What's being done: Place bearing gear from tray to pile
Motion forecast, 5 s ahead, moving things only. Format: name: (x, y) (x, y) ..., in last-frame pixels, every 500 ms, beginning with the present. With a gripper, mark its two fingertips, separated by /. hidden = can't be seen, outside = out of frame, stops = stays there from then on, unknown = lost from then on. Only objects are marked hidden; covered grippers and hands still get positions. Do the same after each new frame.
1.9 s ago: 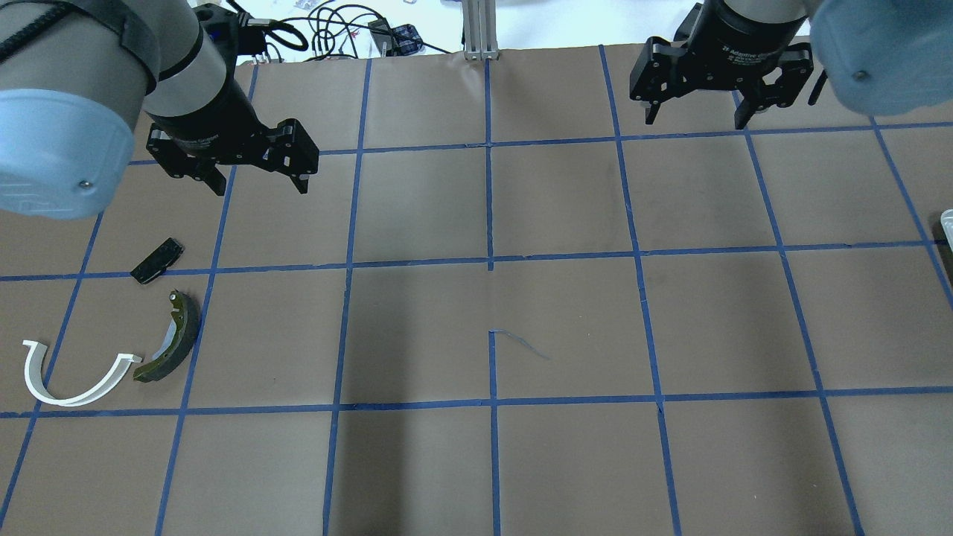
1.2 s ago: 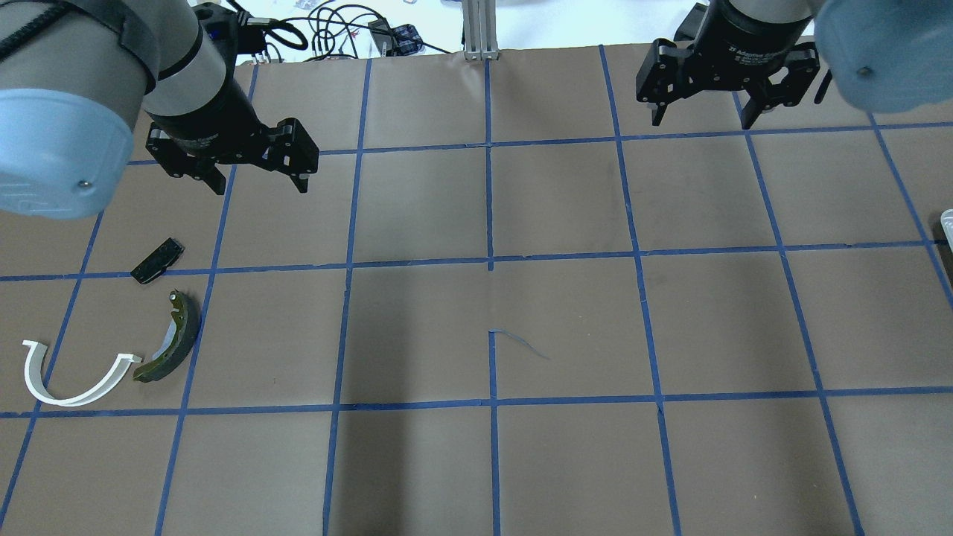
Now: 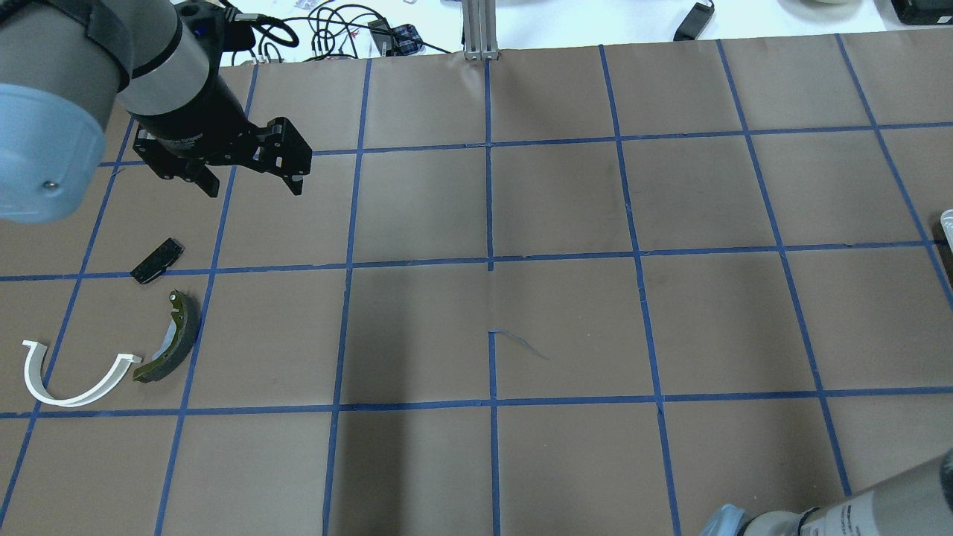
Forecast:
small black bearing gear: hidden hidden hidden hidden hidden hidden hidden hidden hidden (771, 278) (650, 276)
robot's right gripper: outside outside outside outside outside outside outside outside outside (855, 262)/(874, 261) (651, 279)/(667, 281)

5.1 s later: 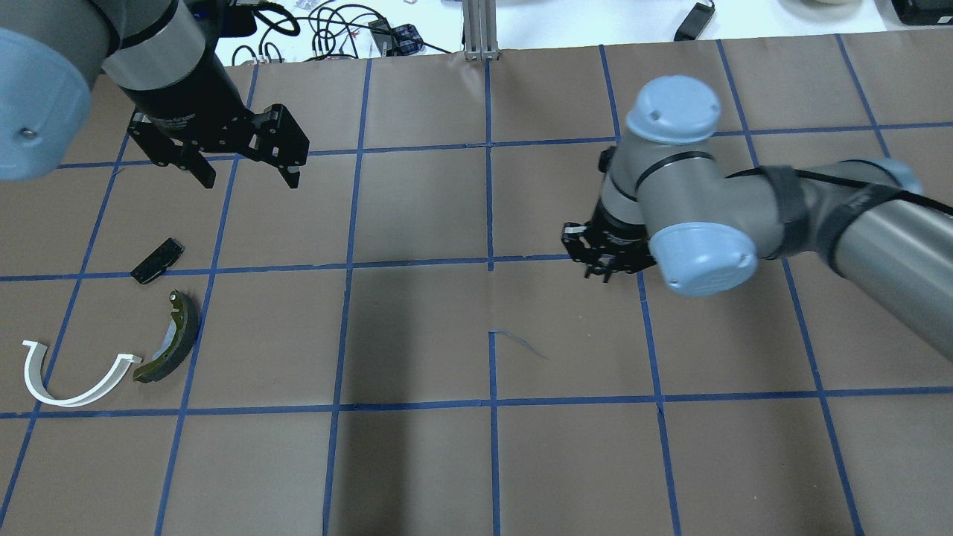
small black bearing gear: (597, 275) (500, 261) (490, 266) (490, 273) (490, 275) (490, 275) (490, 275) hidden (490, 275) stops
robot's left gripper: (217, 182)/(294, 182) (215, 190)/(293, 189) (217, 198)/(294, 197) (232, 190)/(306, 188) (338, 192)/(406, 187) (436, 220)/(496, 215) (474, 261)/(528, 257) (477, 271)/(528, 270) (467, 277)/(515, 277) (462, 277)/(505, 277) (468, 273)/(510, 272)
robot's right gripper: (603, 277)/(619, 280) (493, 263)/(506, 267) (483, 259)/(514, 268) (586, 207)/(648, 209) (786, 183)/(853, 168) outside outside outside outside outside outside

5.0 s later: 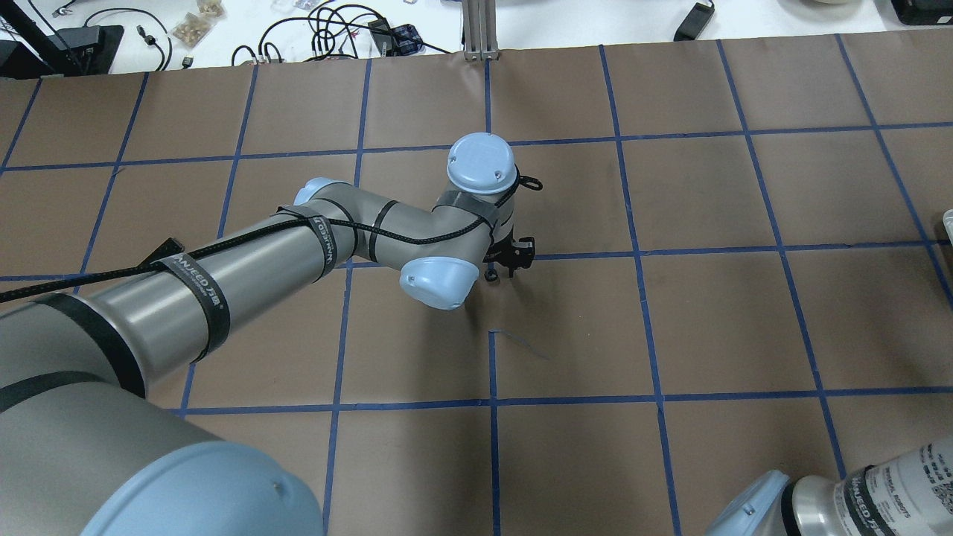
small black bearing gear: (490, 275) (490, 275) (459, 265) (339, 257) (234, 249) (195, 255) (196, 257) (196, 259) hidden hidden hidden
small black bearing gear: hidden hidden hidden (871, 261) (706, 290) (573, 265) (531, 269) (489, 273) (469, 275) stops
robot's left gripper: (468, 273)/(510, 272) (481, 273)/(495, 273) (454, 264)/(467, 263) (337, 254)/(351, 254) (223, 249)/(236, 251) (191, 253)/(203, 256) (179, 246)/(214, 255) (173, 236)/(221, 247) (218, 231)/(267, 239) (327, 245)/(379, 242) (413, 271)/(466, 263)
robot's right gripper: outside outside outside (873, 261)/(891, 259) (700, 293)/(718, 294) (572, 268)/(588, 271) (483, 253)/(497, 255) (468, 253)/(490, 255) (516, 171)/(578, 175) (678, 171)/(757, 165) (706, 179)/(788, 172)

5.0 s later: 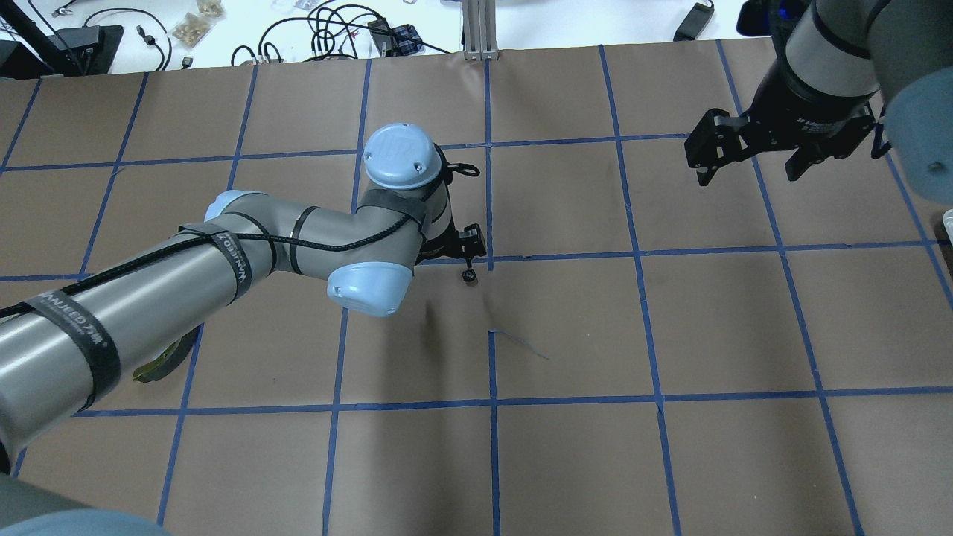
small black bearing gear: (469, 275) (469, 275) (465, 275) (402, 259) (339, 244) (276, 229) (215, 237) (179, 242) (190, 239) (201, 237) (203, 237)
robot's left gripper: (412, 271)/(465, 263) (438, 271)/(488, 263) (450, 277)/(482, 272) (458, 271)/(471, 269) (406, 250)/(419, 249) (270, 230)/(284, 231) (181, 245)/(194, 247) (170, 235)/(182, 237) (178, 227)/(193, 230) (171, 204)/(215, 214) (258, 178)/(312, 181)
robot's right gripper: (705, 179)/(788, 173) (706, 144)/(789, 138) stops

